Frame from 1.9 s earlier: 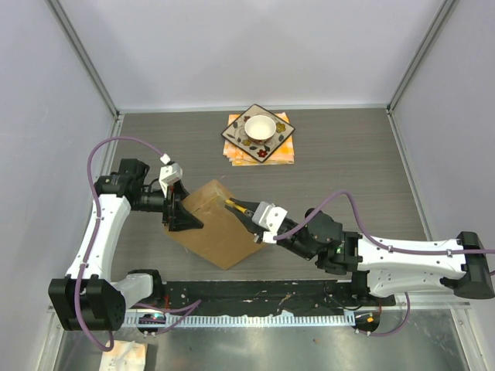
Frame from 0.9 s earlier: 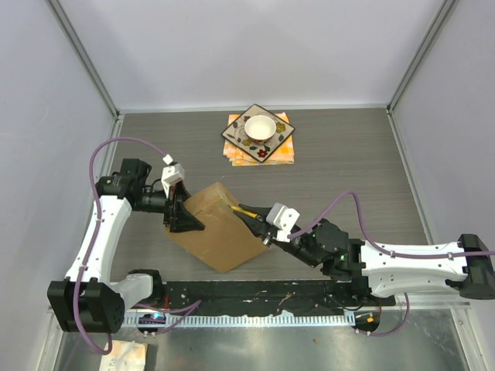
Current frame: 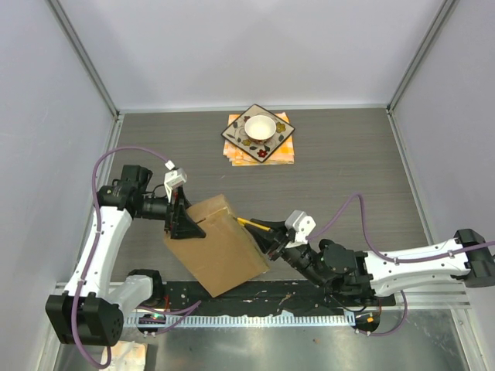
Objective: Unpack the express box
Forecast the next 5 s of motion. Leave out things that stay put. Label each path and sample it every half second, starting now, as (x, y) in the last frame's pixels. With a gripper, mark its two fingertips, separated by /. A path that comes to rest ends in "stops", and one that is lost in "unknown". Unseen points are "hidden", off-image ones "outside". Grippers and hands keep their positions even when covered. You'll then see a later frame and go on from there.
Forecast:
brown cardboard box: (217, 245) (210, 232) (203, 218) (200, 219) (200, 220) (201, 220) (201, 221) (202, 221) (202, 222) (202, 220) (200, 218)
yellow utility knife: (256, 226) (258, 238) (261, 249) (255, 244) (252, 239) (252, 233) (252, 232) (253, 234) (253, 235) (251, 232) (248, 227)
robot's left gripper: (203, 220)/(205, 232) (203, 221)/(205, 233) (194, 200)/(197, 217) (198, 202)/(198, 222) (202, 205)/(201, 224) (202, 205)/(201, 224) (202, 205)/(202, 225) (203, 206)/(202, 225) (203, 207)/(202, 226) (203, 207)/(203, 226) (201, 202)/(202, 221)
robot's right gripper: (245, 227)/(248, 223) (251, 235)/(254, 231) (258, 252)/(261, 247) (250, 243)/(253, 238) (251, 239)/(254, 234) (247, 232)/(250, 228) (248, 237)/(251, 232) (249, 237)/(252, 232) (249, 236)/(253, 232) (248, 234)/(251, 230) (245, 225)/(248, 221)

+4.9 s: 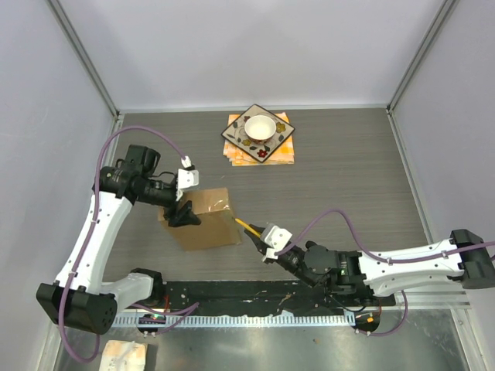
brown cardboard box: (201, 219) (198, 215) (195, 211) (196, 209) (196, 208) (196, 213) (195, 217) (201, 211) (204, 210) (207, 208) (209, 206)
yellow utility knife: (250, 230) (246, 225) (243, 222) (242, 220) (242, 219) (243, 242) (244, 263) (250, 255) (256, 247) (253, 240) (237, 234)
robot's left gripper: (202, 204)/(202, 223) (200, 199)/(201, 218) (198, 196)/(200, 216) (200, 196)/(201, 215) (200, 193)/(202, 212) (206, 196)/(212, 219) (220, 202)/(224, 225) (225, 202)/(223, 220) (230, 200)/(228, 225) (223, 169)/(224, 203) (230, 194)/(221, 230)
robot's right gripper: (246, 228)/(249, 223) (240, 224)/(243, 220) (237, 223)/(240, 219) (241, 224)/(244, 221) (237, 223)/(241, 220) (235, 223)/(239, 221) (249, 270)/(252, 267) (259, 260)/(262, 257) (266, 256)/(269, 253) (256, 252)/(259, 248) (241, 245)/(243, 240)

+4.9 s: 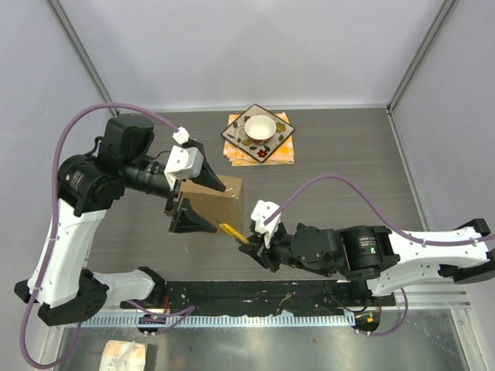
yellow utility knife: (237, 235) (240, 229) (243, 224) (248, 207) (255, 148) (251, 151) (240, 157) (240, 156) (240, 156) (239, 155) (235, 154)
robot's left gripper: (226, 192)/(218, 230) (242, 201)/(232, 230) (239, 214)/(237, 220) (236, 216)/(236, 218) (233, 155)/(233, 156) (226, 159)/(225, 160) (214, 167)/(213, 168) (214, 165)/(214, 167) (215, 165)/(214, 167) (213, 167)/(213, 168) (210, 168)/(209, 170)
robot's right gripper: (240, 246)/(243, 241) (242, 240)/(244, 235) (253, 231)/(255, 226) (257, 225)/(270, 195) (277, 216)/(295, 181) (248, 193)/(270, 158) (202, 176)/(221, 145) (224, 175)/(237, 140) (202, 168)/(210, 149) (208, 158)/(211, 149) (198, 158)/(203, 141)

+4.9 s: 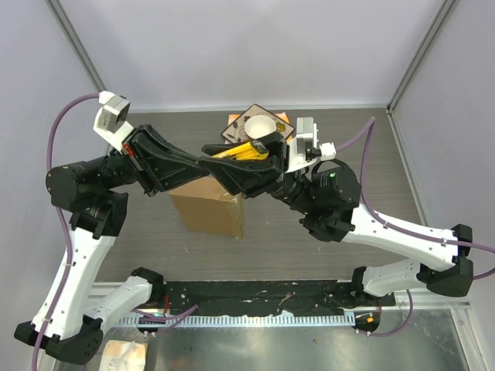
brown cardboard box: (208, 205) (208, 205) (208, 205) (208, 205) (210, 204) (210, 204) (210, 204) (210, 218) (210, 234) (210, 249) (210, 250)
yellow utility knife: (235, 155) (238, 152) (301, 148) (284, 167) (292, 176) (285, 189) (277, 202) (272, 209) (267, 215) (263, 221) (248, 241)
robot's left gripper: (209, 167)/(209, 168) (211, 167)/(210, 170) (212, 174)/(215, 210) (201, 186)/(202, 222) (213, 176)/(212, 209) (217, 174)/(215, 203) (217, 178)/(215, 198) (227, 175)/(227, 191) (215, 209)/(217, 221) (214, 211)/(216, 220) (210, 212)/(212, 220)
robot's right gripper: (200, 157)/(204, 145) (197, 154)/(199, 147) (268, 140)/(272, 134) (259, 164)/(263, 159) (269, 171)/(273, 166) (264, 186)/(268, 181) (258, 201)/(261, 197) (258, 201)/(261, 197) (254, 199)/(257, 195) (247, 214)/(250, 209) (234, 232)/(238, 228)

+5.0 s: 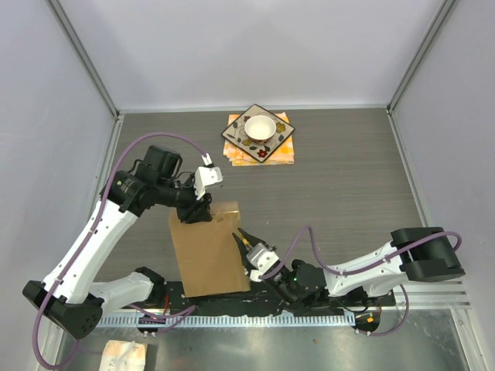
yellow utility knife: (247, 243) (248, 238) (259, 228) (257, 226) (253, 226) (261, 224) (258, 217) (257, 216) (257, 216) (255, 216) (252, 232)
robot's right gripper: (233, 232)/(237, 227) (236, 226)/(240, 222) (243, 217)/(247, 214) (239, 218)/(243, 215) (236, 218)/(240, 215) (243, 215)/(247, 212) (241, 207)/(246, 204) (239, 208)/(243, 205) (239, 209)/(243, 205) (237, 208)/(242, 205) (236, 225)/(241, 223)

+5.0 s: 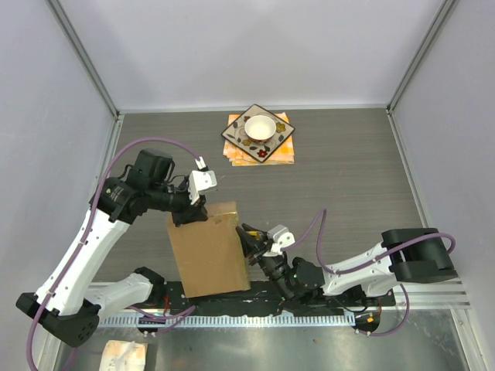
yellow utility knife: (252, 233) (254, 238) (254, 247) (255, 257) (257, 271) (265, 271) (279, 232) (260, 218) (254, 218) (251, 219) (254, 228)
robot's right gripper: (237, 227)/(241, 225) (239, 232)/(243, 230) (239, 245)/(244, 242) (241, 254)/(245, 252) (244, 269)/(248, 267) (250, 281)/(254, 278) (264, 216)/(268, 214) (240, 212)/(244, 208) (233, 212)/(237, 208) (233, 214)/(237, 211) (234, 225)/(239, 222)

